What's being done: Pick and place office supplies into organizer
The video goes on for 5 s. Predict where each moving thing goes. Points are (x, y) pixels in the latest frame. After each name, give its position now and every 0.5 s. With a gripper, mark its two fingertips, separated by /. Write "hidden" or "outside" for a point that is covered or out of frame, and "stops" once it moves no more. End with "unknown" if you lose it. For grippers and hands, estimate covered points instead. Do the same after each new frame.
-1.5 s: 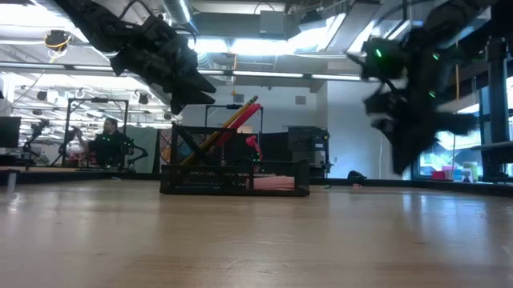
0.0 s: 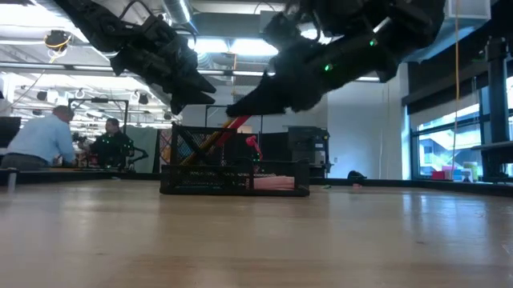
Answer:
robot's right gripper: (228, 113)/(229, 112) (208, 148)/(211, 146) (209, 149)/(213, 147) (219, 125)/(223, 123) (300, 58)/(302, 60) (327, 105)/(325, 103) (332, 156)/(322, 150) (332, 171)/(320, 166) (335, 183)/(321, 179) (335, 190)/(322, 186) (338, 190)/(326, 187)

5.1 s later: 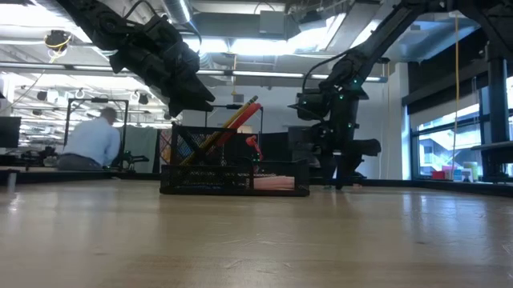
robot's right gripper: (338, 190)/(326, 188) (331, 189)/(322, 187) (334, 191)/(324, 189) (333, 192)/(323, 189) (332, 192)/(326, 190) (330, 191)/(327, 190) (330, 190)/(327, 189) (299, 140)/(298, 141) (240, 57)/(241, 59) (205, 62)/(207, 65) (214, 124)/(217, 125)

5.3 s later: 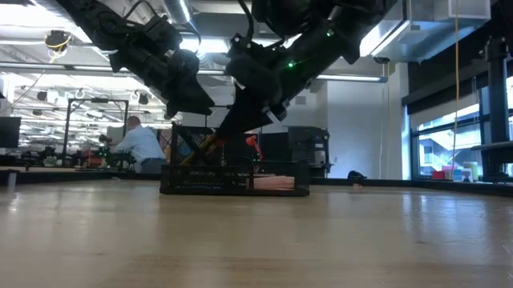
robot's right gripper: (219, 135)/(222, 136) (219, 154)/(222, 154) (218, 154)/(224, 154) (242, 81)/(244, 85) (291, 66)/(292, 69) (292, 126)/(300, 128) (284, 165)/(293, 165) (275, 165)/(286, 166) (272, 168)/(285, 169) (273, 170)/(285, 171) (276, 188)/(287, 187)

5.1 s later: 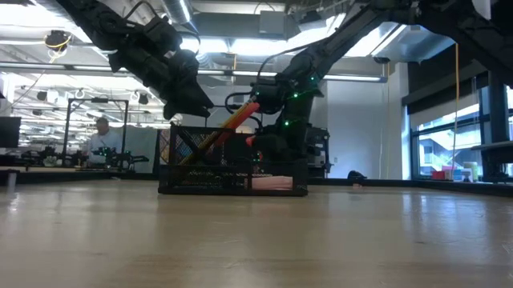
black mesh desk organizer: (228, 166) (228, 166) (228, 166) (228, 166) (228, 166) (228, 166) (228, 166) (242, 167) (256, 168) stops
robot's right gripper: (276, 188)/(286, 187) (277, 188)/(284, 187) (279, 188)/(283, 188) (280, 186)/(283, 186) (253, 131)/(256, 131) (214, 67)/(217, 70) (179, 89)/(183, 92) (201, 156)/(204, 154) (200, 155)/(203, 154) (199, 156)/(204, 153) (205, 37)/(211, 45)

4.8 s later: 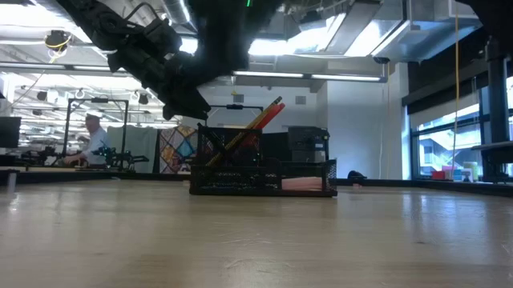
robot's left gripper: (207, 118)/(210, 110) (214, 111)/(216, 102) (200, 113)/(209, 110) (194, 150)/(206, 151) (183, 165)/(196, 167) (180, 176)/(194, 178) (182, 177)/(195, 178) (181, 184)/(192, 185) (180, 186)/(190, 187) stops
robot's right gripper: (187, 86)/(193, 91) (256, 24)/(260, 31) (294, 88)/(299, 93) (298, 97)/(300, 102) stops

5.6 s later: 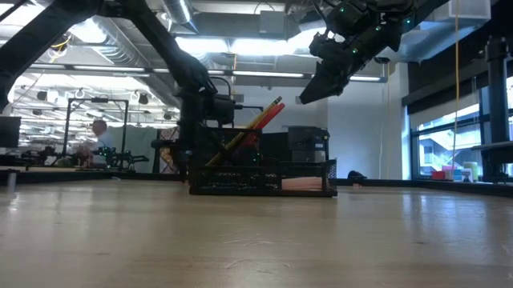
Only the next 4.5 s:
robot's left gripper: (184, 180)/(189, 181) (191, 158)/(195, 158) (211, 71)/(214, 68) (232, 50)/(233, 45) (225, 126)/(228, 125) (221, 148)/(224, 148) (213, 150)/(217, 148) (214, 80)/(218, 74) (206, 68)/(214, 68) (216, 108)/(225, 108)

